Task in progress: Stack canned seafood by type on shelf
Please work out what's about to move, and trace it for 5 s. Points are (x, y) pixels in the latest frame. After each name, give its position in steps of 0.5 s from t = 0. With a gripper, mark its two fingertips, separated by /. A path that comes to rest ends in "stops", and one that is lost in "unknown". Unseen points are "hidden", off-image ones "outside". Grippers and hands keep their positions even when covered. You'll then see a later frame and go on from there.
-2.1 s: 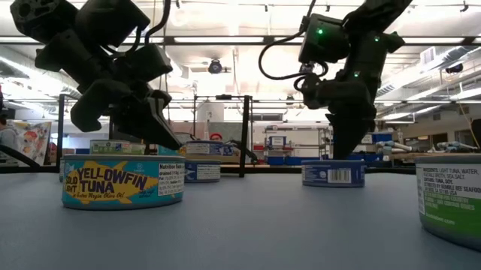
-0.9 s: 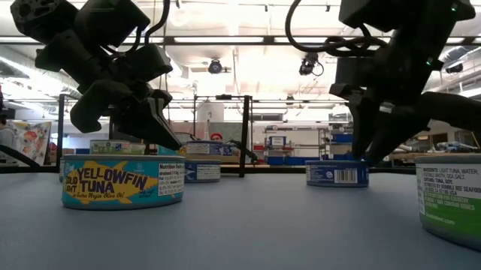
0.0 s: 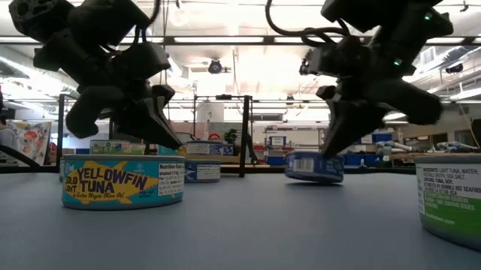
blue tuna can: (314, 167) (287, 155) (271, 144) (265, 136) (263, 131) (262, 131) (271, 139) (291, 151) stops
robot's left gripper: (179, 147)/(179, 147) (201, 114)/(195, 121) (216, 78)/(208, 88) (243, 91)/(237, 108) (242, 98)/(235, 116) (243, 98)/(234, 116) (250, 126)/(241, 149) (250, 126)/(245, 146) (234, 128)/(234, 135) (218, 127)/(218, 127) (216, 122)/(216, 122)
robot's right gripper: (327, 157)/(326, 157) (290, 133)/(290, 133) (275, 117)/(275, 117) (271, 109)/(271, 109) (265, 98)/(265, 99) (264, 96)/(264, 96) (259, 97)/(259, 97) (280, 106)/(280, 111) (294, 104)/(301, 111) (290, 92)/(300, 99) (289, 91)/(300, 98)

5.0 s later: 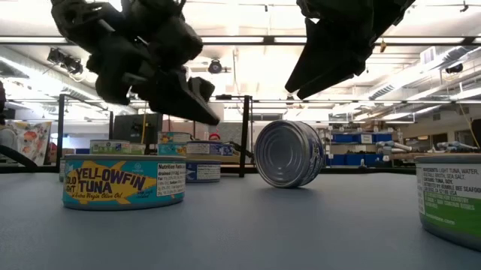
blue tuna can: (289, 154) (289, 154) (276, 138) (263, 122) (253, 113) (243, 105) (228, 79) (207, 87) (208, 116) (212, 130) (212, 131)
robot's left gripper: (216, 122)/(216, 122) (225, 116)/(220, 116) (235, 108)/(228, 109) (238, 103)/(232, 100) (240, 96)/(232, 96) (243, 92)/(238, 94) (228, 68)/(223, 72) (207, 76)/(206, 84) (208, 108)/(208, 115) (214, 122)/(213, 130) (214, 121)/(212, 133)
robot's right gripper: (289, 91)/(300, 98) (292, 99)/(306, 108) (287, 157)/(303, 153) (272, 123)/(277, 121) (257, 113)/(262, 111) (250, 106)/(255, 104) (247, 102)/(258, 99) (259, 111)/(261, 110) (279, 141)/(279, 140) (276, 138)/(276, 137) (275, 137)/(276, 137)

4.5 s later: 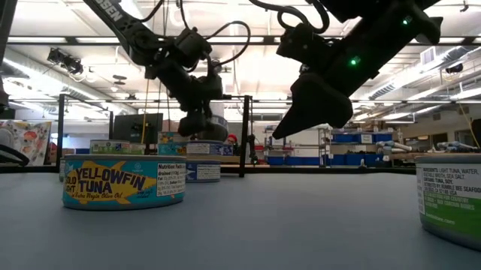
blue tuna can: (212, 130) (212, 131) (214, 132) (216, 138) stops
robot's left gripper: (214, 122)/(213, 130) (214, 121)/(212, 133) (217, 117)/(216, 129) (221, 117)/(220, 127) (220, 104)/(221, 111) (217, 97)/(217, 97) (210, 100)/(210, 100) (201, 110)/(201, 110) (208, 81)/(208, 81) (205, 78)/(205, 78) (196, 83)/(196, 83)
robot's right gripper: (276, 138)/(276, 137) (275, 137)/(276, 137) (273, 136)/(273, 136) (272, 135)/(272, 135) (272, 121)/(272, 121) (265, 96)/(265, 96) (256, 98)/(256, 98) (262, 96)/(262, 96) (334, 110)/(334, 110) (440, 158)/(438, 158) (473, 152)/(470, 145)

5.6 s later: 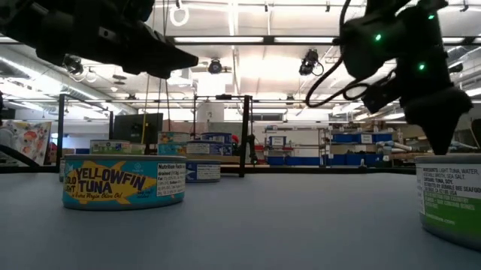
teal tuna can: hidden hidden hidden (324, 155) (282, 147) (276, 152) (274, 153) (273, 153) (276, 154) (282, 154) (281, 154)
robot's left gripper: (197, 60)/(197, 60) (194, 69)/(194, 69) (194, 70)/(194, 70) (193, 76)/(193, 76) (190, 75)/(190, 75) (188, 64)/(188, 63) (189, 65)/(188, 65) (234, 76)/(229, 77) (269, 113)/(254, 124) (283, 121)/(263, 134) (287, 120)/(267, 134)
robot's right gripper: (445, 156)/(443, 150) (452, 173)/(450, 168) (427, 163)/(426, 163) (318, 131)/(318, 131) (274, 96)/(274, 96) (290, 124)/(290, 124) (291, 128)/(292, 134) (293, 128)/(294, 141) (294, 124)/(294, 141) (297, 122)/(295, 140) (297, 119)/(291, 135)

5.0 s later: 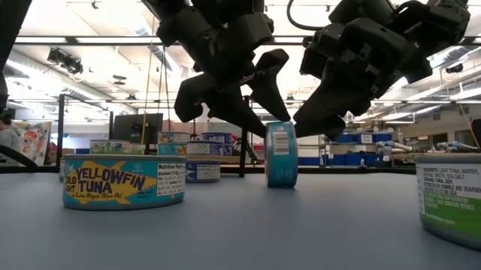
teal tuna can: (281, 154) (278, 153) (277, 153) (248, 140) (211, 123) (175, 107) (165, 112) (163, 123) (161, 135) (161, 143) (161, 150)
robot's left gripper: (287, 120)/(267, 134) (285, 123)/(264, 137) (274, 131)/(261, 139) (257, 130)/(245, 139) (222, 82)/(215, 90) (168, 84)/(164, 92) (156, 98)/(154, 106) (160, 108)/(159, 114) (157, 122)/(156, 129) (152, 130)/(149, 139) (148, 133)/(146, 140)
robot's right gripper: (297, 119)/(291, 135) (292, 117)/(286, 130) (293, 117)/(287, 130) (299, 100)/(291, 116) (309, 78)/(301, 93) stops

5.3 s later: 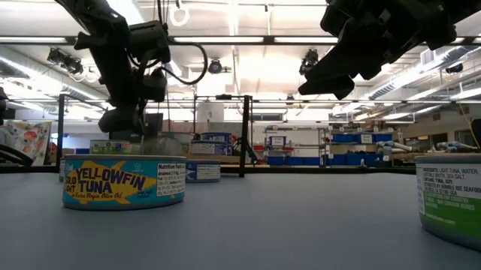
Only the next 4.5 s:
teal tuna can: (162, 154) hidden hidden hidden hidden (159, 137) (160, 138) (160, 140) (162, 141) (165, 141)
robot's left gripper: (143, 133)/(142, 135) (142, 133)/(142, 133) (150, 143)/(141, 147) (148, 165)/(141, 170) (145, 165)/(145, 165) (152, 134)/(152, 134) (155, 128)/(155, 128) (158, 135)/(158, 135) (160, 135)/(160, 135) (163, 137)/(163, 137)
robot's right gripper: (307, 79)/(300, 92) (308, 78)/(300, 91) (311, 74)/(302, 88) (310, 75)/(301, 88) (310, 75)/(301, 88) (310, 75)/(301, 88) (314, 72)/(304, 86) stops

